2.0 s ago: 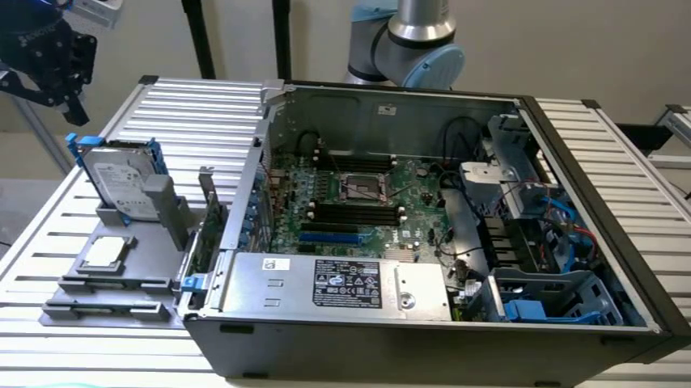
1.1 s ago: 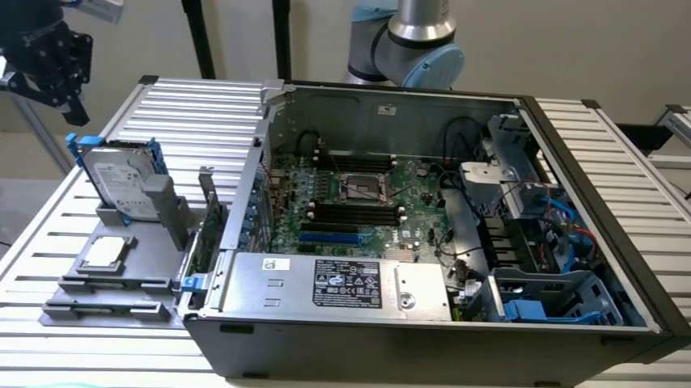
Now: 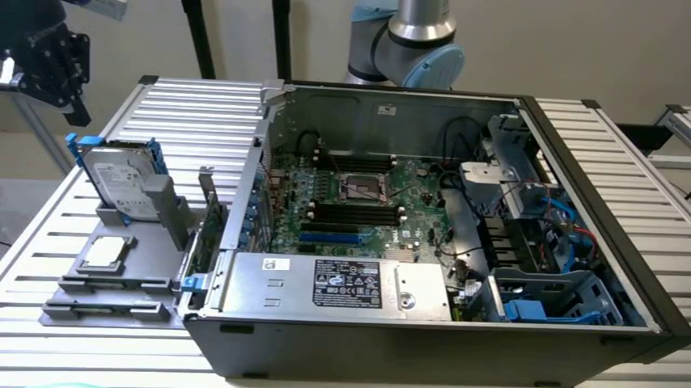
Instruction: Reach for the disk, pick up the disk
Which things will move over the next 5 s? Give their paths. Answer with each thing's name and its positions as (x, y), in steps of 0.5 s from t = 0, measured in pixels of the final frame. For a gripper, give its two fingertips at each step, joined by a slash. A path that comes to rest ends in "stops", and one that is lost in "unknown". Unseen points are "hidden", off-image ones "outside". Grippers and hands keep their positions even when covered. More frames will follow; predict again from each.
black two-finger gripper: (80, 128)/(86, 124) (81, 129)/(87, 125) (78, 131)/(89, 121) (72, 135)/(92, 114) (74, 139)/(94, 117) (77, 144)/(97, 121) (81, 150)/(100, 126) (85, 156)/(104, 132) (88, 161)/(107, 138) (91, 166)/(109, 143) (93, 169)/(111, 146)

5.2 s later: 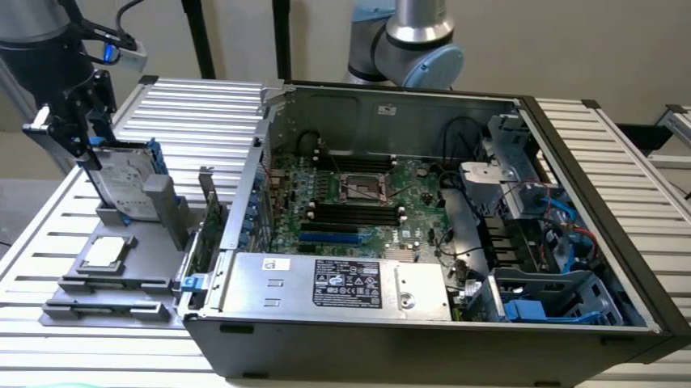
black two-finger gripper: (94, 170)/(111, 148) (93, 171)/(109, 149) (93, 171)/(109, 149) (93, 171)/(109, 150) (95, 170)/(107, 152) (98, 169)/(105, 155) (98, 168)/(104, 157) stops

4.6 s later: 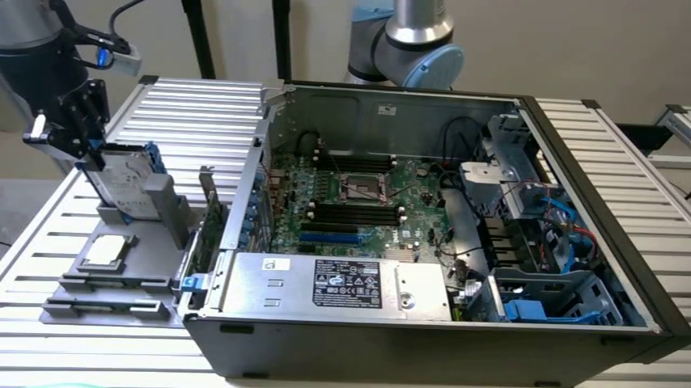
hard disk in blue caddy: (125, 183) (125, 183) (125, 183) (125, 183) (124, 180) (122, 176) (121, 172) (118, 162) (117, 149) (116, 136) (118, 123)
black two-finger gripper: (96, 171)/(102, 161) (96, 172)/(102, 161) (96, 172)/(102, 162) (96, 172)/(102, 162) (94, 168)/(99, 157) (91, 164)/(96, 153) (89, 160)/(94, 149) (82, 147)/(89, 136) (77, 132)/(84, 122) (72, 117)/(79, 108) (73, 102)/(80, 92)

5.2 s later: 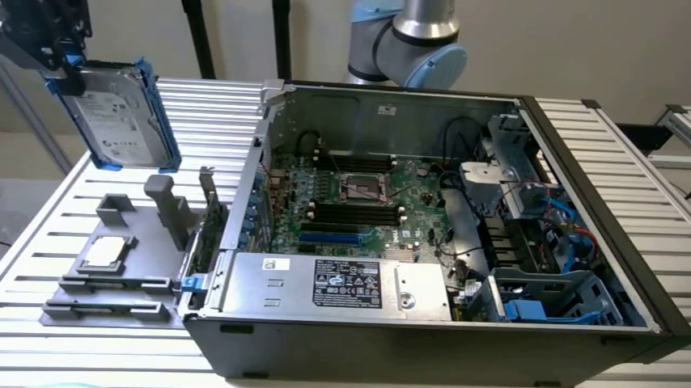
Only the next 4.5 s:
hard disk in blue caddy: (119, 117) (127, 101) (138, 85) (149, 69) (169, 66) (188, 62) (208, 59) (228, 57) (249, 64) (271, 70)
black two-finger gripper: (73, 96)/(80, 86) (82, 79)/(88, 69) (93, 60)/(99, 51) (105, 41)/(110, 32) (125, 37)/(130, 29) (146, 34)/(150, 25) (166, 30)/(171, 21) (187, 28)/(191, 19) (209, 33)/(212, 25) (233, 39)/(235, 29)

